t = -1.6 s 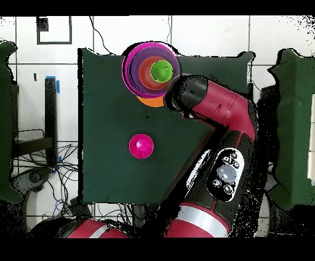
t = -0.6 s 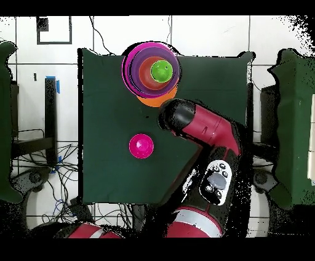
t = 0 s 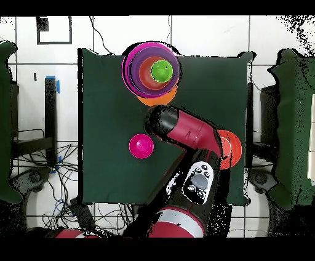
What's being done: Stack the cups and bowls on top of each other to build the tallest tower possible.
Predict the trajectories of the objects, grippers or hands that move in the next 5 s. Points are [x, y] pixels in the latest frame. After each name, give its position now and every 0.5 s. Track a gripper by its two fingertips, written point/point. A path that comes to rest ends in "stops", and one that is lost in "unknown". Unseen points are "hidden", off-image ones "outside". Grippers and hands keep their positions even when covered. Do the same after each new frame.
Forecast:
pink cup: [141, 146] [141, 146] [141, 146] [141, 146] hidden [141, 146] [141, 147] [142, 154] [142, 153] [141, 149] [141, 148]
gripper: [172, 125]/[173, 135] [161, 132]/[162, 142] [156, 133]/[157, 142] [151, 135]/[152, 145] [149, 140]/[150, 149] [143, 144]/[144, 153] [142, 147]/[143, 156] [144, 151]/[145, 160] [145, 154]/[146, 163] stops

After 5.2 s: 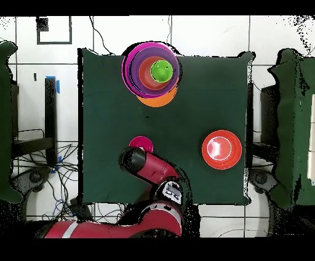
pink cup: [141, 148] [142, 151] [142, 148] [145, 135] [153, 136] [158, 144] [166, 141] [175, 130] [187, 111] [196, 93] [198, 78]
gripper: [143, 156]/[144, 165] [144, 158]/[144, 167] [147, 155]/[147, 157] [151, 145]/[151, 145] [159, 147]/[159, 147] [164, 156]/[164, 156] [172, 153]/[172, 153] [185, 139]/[185, 139] [198, 119]/[198, 119] [204, 102]/[204, 102] [205, 89]/[205, 89]

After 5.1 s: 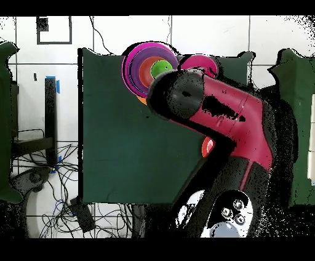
pink cup: [199, 74] [203, 64] hidden hidden hidden hidden hidden [159, 36] [158, 41] [160, 45] [162, 48]
gripper: [206, 85]/[206, 85] [209, 74]/[209, 74] [210, 61]/[210, 61] [202, 51]/[202, 51] [192, 49]/[192, 49] [184, 46]/[184, 46] [172, 45]/[172, 45] [163, 48]/[163, 48] [165, 54]/[165, 54] [167, 57]/[167, 57] [167, 60]/[167, 60]

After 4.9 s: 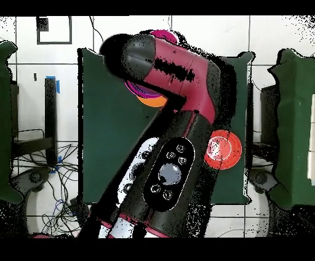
pink cup: [162, 48] [163, 51] [165, 53] [167, 50] [167, 49] [165, 48] [162, 46] [161, 45] [162, 46] [163, 47] [165, 50]
gripper: [167, 60]/[167, 60] [169, 65]/[169, 65] [171, 66]/[171, 66] [173, 64]/[173, 64] [173, 63]/[173, 63] [172, 61]/[172, 61] [169, 58]/[169, 58] [168, 59]/[168, 59] [170, 59]/[170, 59] [171, 61]/[171, 61] [173, 64]/[173, 64]

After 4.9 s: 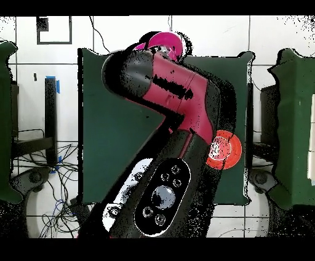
pink cup: [165, 50] [167, 51] [167, 52] [168, 54] [169, 58] [171, 61] [170, 61] [167, 59] [163, 58] [163, 58] [164, 60]
gripper: [172, 64]/[172, 64] [173, 65]/[173, 65] [174, 65]/[174, 65] [173, 68]/[173, 68] [175, 73]/[175, 73] [177, 75]/[177, 75] [177, 74]/[177, 74] [171, 72]/[171, 72] [168, 70]/[168, 70] [168, 71]/[168, 71] [169, 73]/[169, 73]

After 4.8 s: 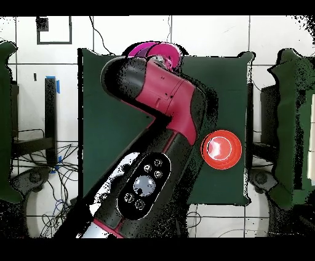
pink cup: [163, 59] [164, 63] [164, 66] [164, 66] hidden [163, 67] stops
gripper: [169, 73]/[169, 73] [169, 73]/[169, 73] [167, 66]/[168, 79] [170, 62]/[171, 76] [177, 56]/[178, 70] [188, 54]/[188, 68] [211, 64]/[210, 78] [219, 73]/[218, 86] [218, 78]/[218, 90] [219, 86]/[219, 97] [214, 101]/[215, 111]

